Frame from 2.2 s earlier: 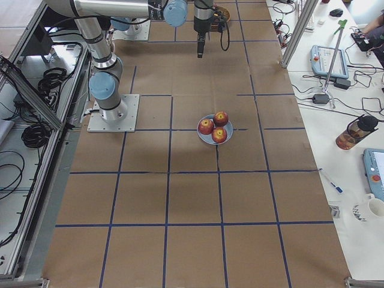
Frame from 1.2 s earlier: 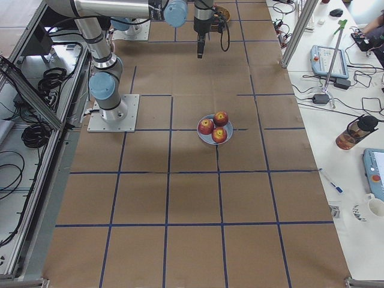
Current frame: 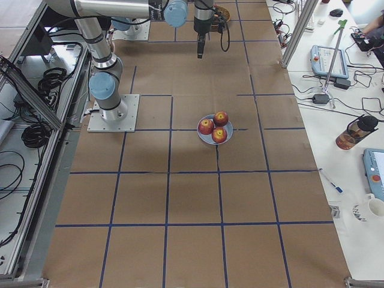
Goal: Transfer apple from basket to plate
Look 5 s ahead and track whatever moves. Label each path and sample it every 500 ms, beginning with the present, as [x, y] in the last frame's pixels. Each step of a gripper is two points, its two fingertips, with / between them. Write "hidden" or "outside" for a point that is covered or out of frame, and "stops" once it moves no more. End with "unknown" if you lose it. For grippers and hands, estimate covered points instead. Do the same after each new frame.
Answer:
robot's left gripper: outside outside outside/[211, 6] [218, 9]/[214, 15] [216, 14]/[213, 20] [216, 17]/[214, 23] [217, 19]/[215, 22] [220, 16]/[219, 21] [219, 35]/[220, 39] [218, 54]/[220, 59] [214, 59]/[217, 64]

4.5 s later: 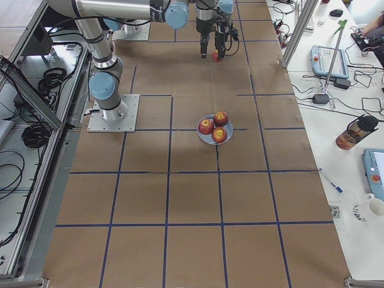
robot's left gripper: [218, 55]/[220, 60] [214, 59]/[217, 64] [212, 60]/[215, 65] [210, 60]/[215, 66] [213, 49]/[220, 57] [212, 19]/[218, 25] outside/[206, 2] outside outside stops
robot's right gripper: [205, 46]/[204, 58] [205, 46]/[204, 58] [205, 46]/[204, 58] [205, 46]/[204, 58] [205, 46]/[204, 58] [205, 46]/[204, 58] [210, 41]/[209, 53] [214, 34]/[213, 45] [215, 45]/[214, 54] [213, 56]/[212, 65] [212, 59]/[211, 68]

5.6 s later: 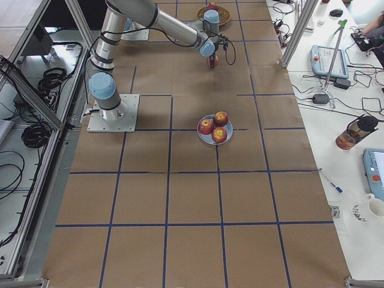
red-yellow apple: [212, 61] [217, 58] [218, 68] [217, 85] [218, 100] [218, 115] [218, 119] stops
robot's right gripper: [214, 61]/[214, 67] [219, 56]/[218, 63] [218, 71]/[219, 78] [214, 100]/[217, 109] [218, 113]/[221, 122] [217, 117]/[220, 126] [216, 118]/[219, 128] [218, 114]/[222, 128] [224, 104]/[229, 118] [224, 75]/[228, 88] [213, 53]/[215, 66]

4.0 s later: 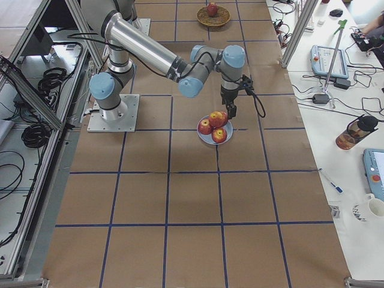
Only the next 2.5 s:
robot's right gripper: [224, 105]/[229, 119] [225, 76]/[229, 89] [213, 54]/[215, 66] [203, 44]/[205, 56] [201, 41]/[203, 52] [201, 41]/[203, 52]

